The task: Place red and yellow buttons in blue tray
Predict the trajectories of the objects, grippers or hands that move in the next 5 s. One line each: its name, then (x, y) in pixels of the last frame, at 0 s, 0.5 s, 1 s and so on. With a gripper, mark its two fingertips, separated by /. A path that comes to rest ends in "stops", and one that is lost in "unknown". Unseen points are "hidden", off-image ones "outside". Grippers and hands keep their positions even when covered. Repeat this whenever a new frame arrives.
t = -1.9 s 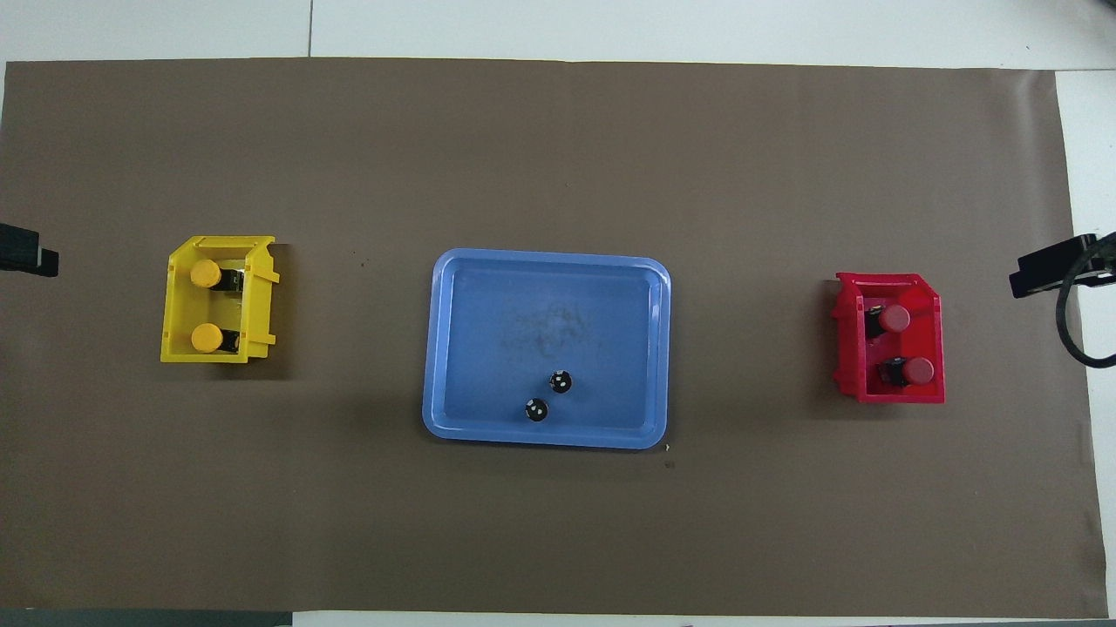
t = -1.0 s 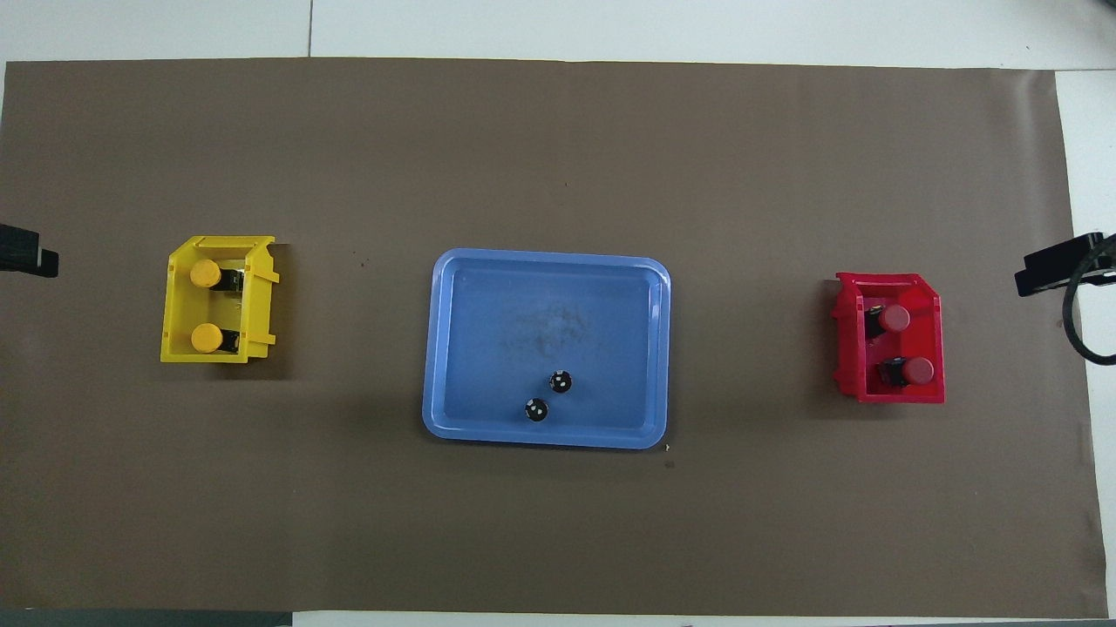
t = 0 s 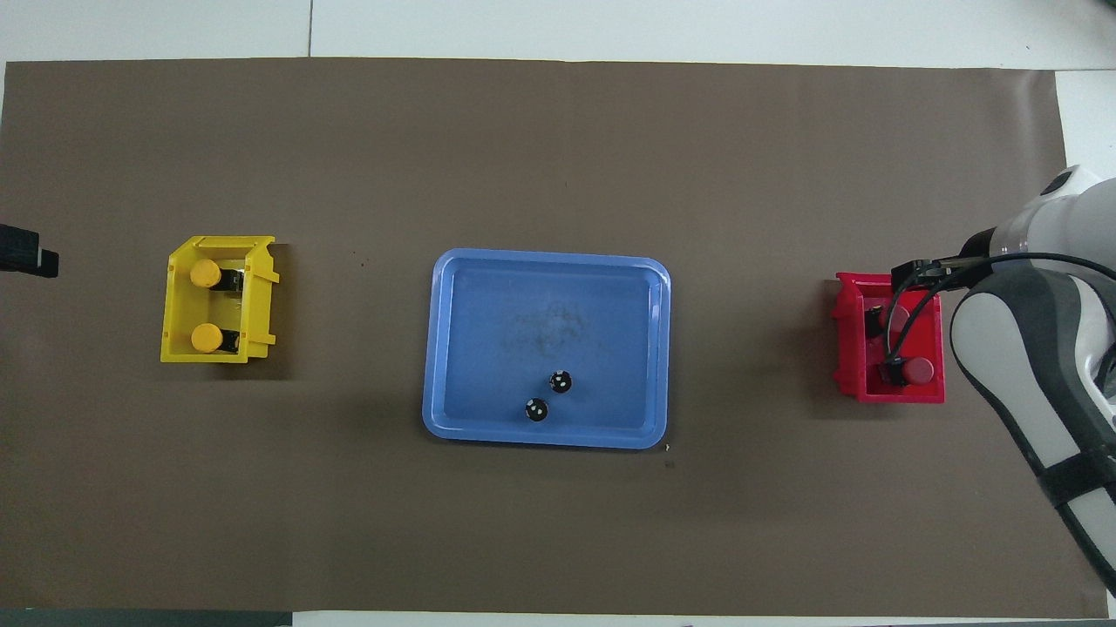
red button: (889, 320) (889, 320) (889, 320) (889, 320) (889, 320) (892, 298) (807, 249) (584, 277) hidden hidden (555, 308)
robot's left gripper: (43, 263)/outside (43, 263)/outside (43, 263)/outside (43, 263)/outside (43, 263)/outside (47, 263)/outside (79, 269)/outside (155, 272)/(100, 277) (200, 265)/(154, 269) (214, 264)/(168, 268) (222, 264)/(186, 268)
robot's right gripper: (947, 281)/(897, 283) (924, 298)/(880, 300) (916, 307)/(875, 309) (912, 312)/(873, 313) (904, 314)/(876, 316) (924, 304)/(894, 306) (807, 232)/(773, 230) (591, 280)/(561, 276) (582, 294)/(554, 290) (583, 305)/(531, 300) (703, 244)/(644, 252)

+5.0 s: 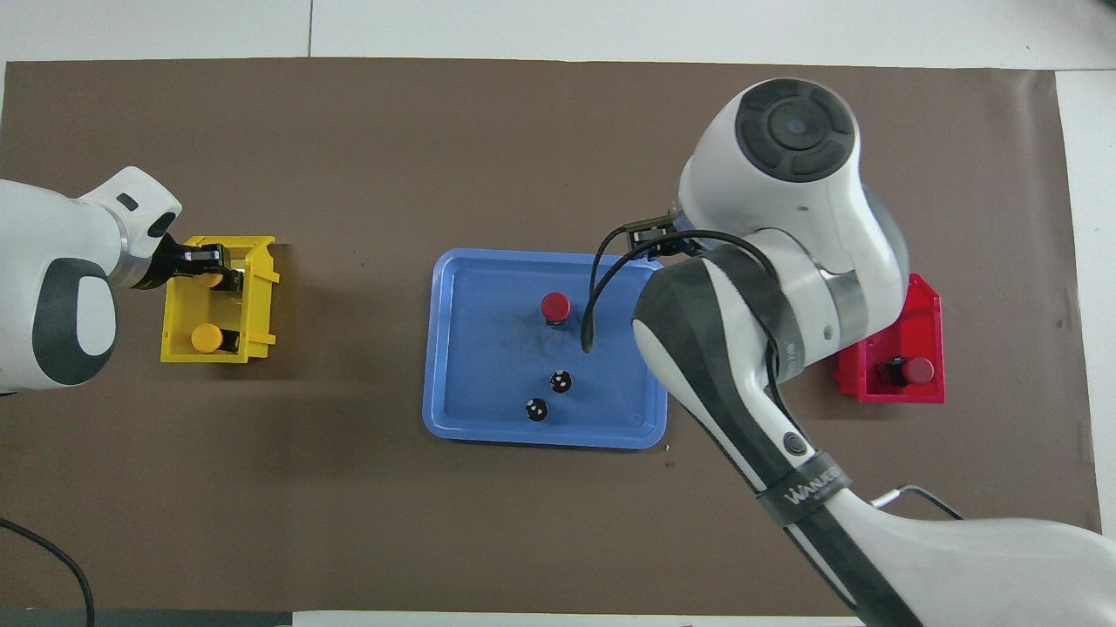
red button: (910, 371) hidden (910, 371) (910, 371) (910, 371) (910, 371) (910, 371) (910, 371) (912, 349) (825, 315) (701, 307)
yellow button: (214, 275) (187, 260) (385, 277) (494, 309) (509, 318) stops
robot's left gripper: (220, 265)/(189, 268) (193, 245)/(161, 247) (404, 254)/(374, 259) (508, 301)/(480, 306) (524, 302)/(483, 309) (474, 280)/(428, 291) (241, 242)/(166, 256) (200, 276)/(148, 283) (217, 317)/(169, 321) (227, 327)/(181, 331) (221, 327)/(190, 330)
robot's right gripper: (719, 242)/(660, 252) (873, 271)/(820, 295) (919, 304)/(879, 338) (930, 336)/(900, 377) (925, 340)/(900, 378) (926, 346)/(905, 380) (927, 351)/(906, 383) (920, 355)/(905, 378) (927, 334)/(911, 359) (850, 282)/(826, 306) (665, 283)/(638, 302)

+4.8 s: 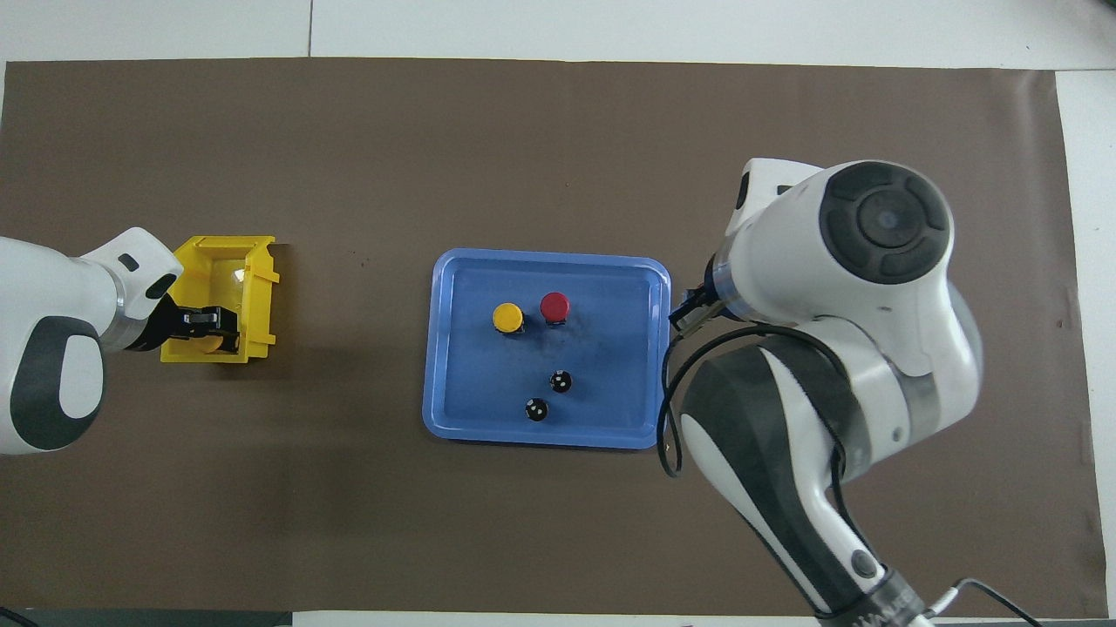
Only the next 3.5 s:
red button: (701, 307) hidden hidden (619, 313) stops
yellow button: (214, 338) (214, 338) (156, 314) (228, 287) (367, 294) (448, 310) (462, 313) (462, 313)
robot's left gripper: (227, 327)/(182, 330) (214, 328)/(186, 330) (174, 309)/(141, 310) (190, 263)/(153, 264) (407, 279)/(374, 282) (460, 296)/(431, 299) (470, 300)/(443, 303) (475, 295)/(434, 300)
robot's right gripper: (711, 285)/(684, 305) (646, 285)/(621, 302) (631, 296)/(607, 312) (634, 296)/(605, 317) (728, 235)/(663, 269) (921, 217)/(838, 236) (1090, 251)/(997, 254) outside/(1094, 271)

